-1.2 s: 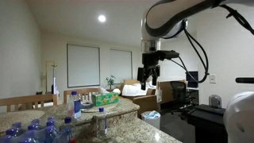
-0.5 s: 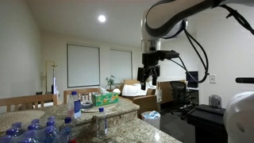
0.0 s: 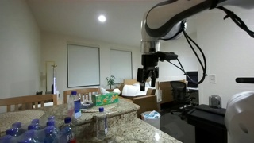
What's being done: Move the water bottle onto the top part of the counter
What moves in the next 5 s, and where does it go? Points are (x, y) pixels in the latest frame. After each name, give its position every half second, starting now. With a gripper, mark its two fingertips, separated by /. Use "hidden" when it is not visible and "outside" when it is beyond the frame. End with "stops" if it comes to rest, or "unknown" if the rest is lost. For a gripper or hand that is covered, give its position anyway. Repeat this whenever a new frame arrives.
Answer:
gripper: (153, 87)/(143, 91) (140, 90)/(130, 92) (132, 93)/(121, 95) (116, 91)/(102, 93) (113, 98)/(100, 102) (110, 104)/(97, 107) (108, 106)/(95, 108) (110, 103)/(97, 105) (109, 109)/(96, 110) (109, 110)/(97, 110) (106, 110)/(95, 111)

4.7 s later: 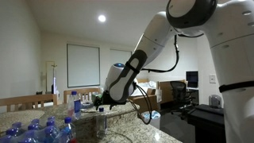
clear water bottle with blue cap: (101, 123) (101, 123) (99, 123) (96, 124) (95, 122) (94, 111) (91, 104) (88, 102) (86, 103) stops
gripper: (109, 109)/(97, 110) (102, 111)/(94, 112) (101, 111)/(96, 111) (100, 111)/(95, 112) (97, 110)/(92, 111) (97, 98)/(92, 99) (93, 90)/(89, 90) (91, 90)/(86, 91) (88, 92)/(84, 92) (89, 93)/(79, 93) (91, 89)/(79, 89)

